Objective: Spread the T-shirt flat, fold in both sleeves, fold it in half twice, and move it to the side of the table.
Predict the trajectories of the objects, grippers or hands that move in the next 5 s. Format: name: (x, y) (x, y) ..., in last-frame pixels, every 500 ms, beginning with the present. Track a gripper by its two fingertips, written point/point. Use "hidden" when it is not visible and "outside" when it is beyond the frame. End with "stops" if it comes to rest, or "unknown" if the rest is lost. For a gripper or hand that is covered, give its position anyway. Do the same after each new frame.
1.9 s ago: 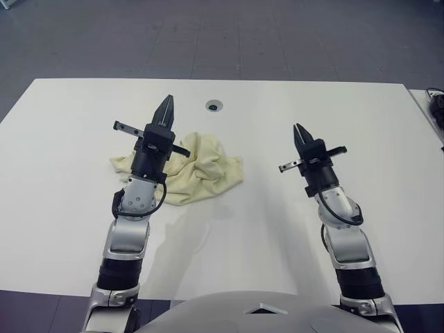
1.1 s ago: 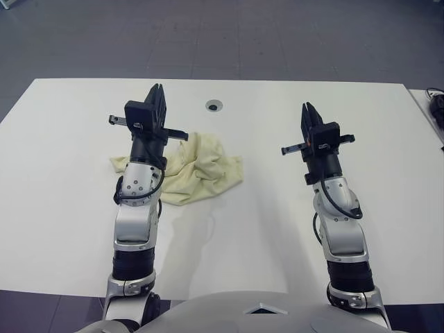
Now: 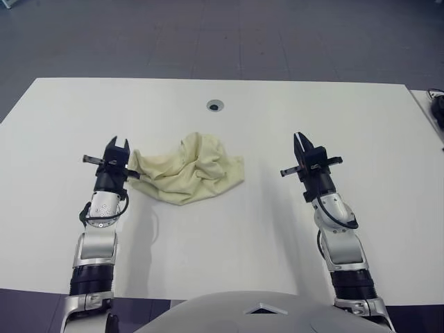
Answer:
pale yellow T-shirt: (190, 171) (232, 188) (253, 211) (253, 214) (254, 216) (254, 214) (252, 212) (251, 211) (250, 205) (252, 196) (254, 187)
left gripper: (116, 136)/(126, 139) (202, 148)/(206, 171) (233, 146)/(233, 180) (239, 138)/(241, 173) (239, 139)/(242, 173) (233, 136)/(237, 171) (208, 126)/(220, 160) (201, 123)/(217, 156) (199, 121)/(216, 153) (210, 138)/(218, 163) (221, 155)/(221, 173)
right gripper: (294, 133)/(299, 132) (274, 145)/(290, 130) (263, 160)/(277, 132) (262, 170)/(263, 152) (259, 186)/(257, 168) (259, 179)/(259, 171) (257, 170)/(258, 165) (257, 172)/(258, 166) (257, 157)/(258, 154) (261, 143)/(263, 139) (266, 129)/(268, 125)

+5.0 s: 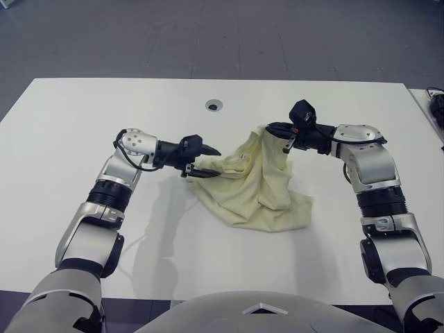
pale yellow T-shirt: (254, 187) (254, 189) (247, 166) (248, 89) (248, 92) (248, 155) (250, 209) (252, 214) (252, 214) (248, 208) (246, 205)
left gripper: (221, 155)/(221, 173) (213, 164)/(215, 171) (199, 118)/(202, 122) (194, 38)/(196, 41) (192, 70)/(193, 74) (192, 180)/(192, 183) (197, 236)/(195, 247) (195, 149)/(200, 174) (193, 131)/(198, 163) (187, 114)/(190, 149) (187, 74)/(197, 114)
right gripper: (266, 129)/(268, 125) (264, 135)/(265, 131) (284, 107)/(287, 104) outside outside (307, 171)/(308, 167) (312, 250)/(311, 241) (286, 180)/(293, 158) (293, 214)/(298, 178) (306, 227)/(304, 188) (295, 188)/(301, 150)

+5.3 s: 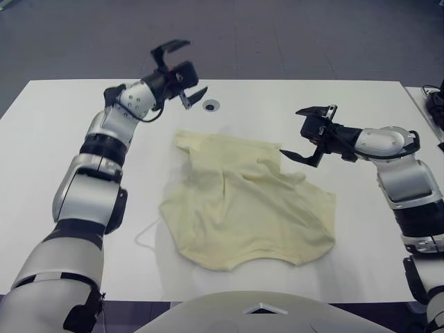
pale yellow T-shirt: (246, 205) (247, 204) (253, 199) (252, 195) (245, 199) (245, 199) (245, 199) (245, 191) (245, 186) stops
left gripper: (190, 42)/(207, 87) (192, 153)/(203, 193) (185, 184)/(185, 223) (184, 165)/(187, 204) (194, 152)/(202, 194) (209, 89)/(225, 129) (212, 111)/(223, 142) (203, 106)/(216, 137) (172, 99)/(195, 128) (130, 133)/(166, 152) (133, 198)/(163, 202)
right gripper: (280, 150)/(296, 113) (281, 152)/(300, 123) (286, 137)/(300, 105) (302, 118)/(324, 87) (312, 88)/(347, 56) (298, 148)/(329, 119) (309, 207)/(318, 169) (309, 195)/(327, 161) (310, 182)/(339, 158) (320, 188)/(354, 182) (333, 206)/(355, 208)

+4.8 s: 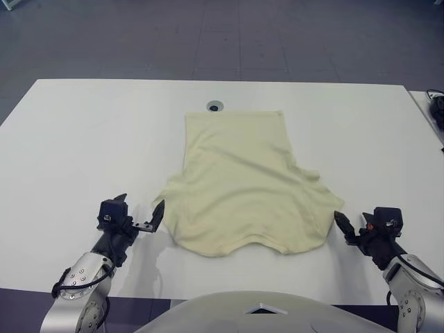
pale yellow T-shirt: (245, 186) (245, 186) (245, 186) (245, 185) (248, 185) (248, 185) (245, 186) (242, 188) (242, 184) (239, 168) (230, 178)
left gripper: (126, 194)/(164, 200) (144, 204)/(163, 206) (157, 205)/(161, 205) (175, 182)/(179, 183) (213, 201)/(216, 203) (189, 165)/(204, 175) (183, 186)/(201, 208) (177, 196)/(199, 228) (178, 164)/(200, 193) (186, 143)/(203, 173) (172, 167)/(190, 199)
right gripper: (334, 211)/(363, 213) (332, 199)/(343, 200) (331, 199)/(334, 198) (314, 188)/(318, 187) (305, 187)/(309, 187) (296, 191)/(302, 189) (279, 194)/(288, 188) (270, 201)/(282, 187) (291, 213)/(306, 183) (281, 186)/(301, 155) (280, 179)/(307, 148)

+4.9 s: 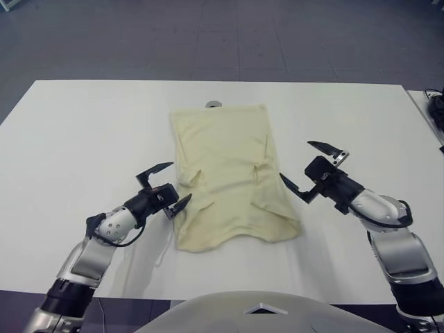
pale yellow T-shirt: (230, 178) (230, 179) (229, 180) (230, 182) (230, 182) (229, 181) (229, 180) (231, 192) (234, 213) (236, 225) (235, 199)
left gripper: (173, 162)/(191, 194) (168, 185)/(182, 220) (162, 207)/(173, 246) (172, 210)/(178, 248) (185, 222)/(184, 243) (183, 227)/(180, 239) (178, 225)/(176, 232) (172, 235)/(169, 241) (165, 256)/(162, 263) (163, 257)/(159, 266) (179, 180)/(179, 188)
right gripper: (280, 173)/(307, 142) (284, 206)/(306, 172) (288, 239)/(304, 203) (289, 240)/(307, 205) (285, 239)/(295, 212) (285, 239)/(288, 226) (291, 232)/(291, 227) (303, 242)/(304, 236) (318, 265)/(318, 257) (324, 266)/(324, 257) (290, 177)/(293, 171)

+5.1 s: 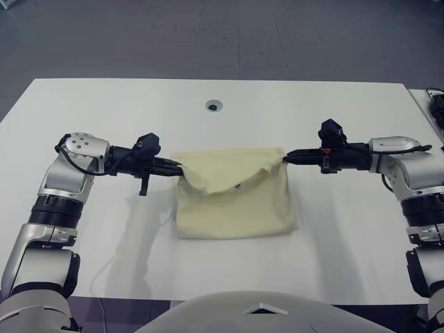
pale yellow T-shirt: (234, 194) (237, 184) (237, 177) (236, 174) (237, 172) (224, 175) (212, 172) (219, 173) (231, 180) stops
left gripper: (182, 164)/(183, 173) (182, 157)/(185, 165) (186, 153)/(193, 166) (197, 153)/(209, 181) (204, 160)/(212, 196) (186, 161)/(190, 196) (169, 147)/(170, 181) (184, 134)/(177, 166) (205, 121)/(194, 151) (183, 100)/(191, 135) (185, 169)/(196, 194)
right gripper: (283, 160)/(287, 154) (282, 147)/(286, 143) (279, 141)/(285, 131) (273, 144)/(285, 119) (277, 135)/(297, 106) (273, 137)/(292, 105) (265, 157)/(272, 123) (269, 186)/(267, 151) (269, 221)/(266, 181) (270, 202)/(279, 162) (278, 221)/(293, 182)

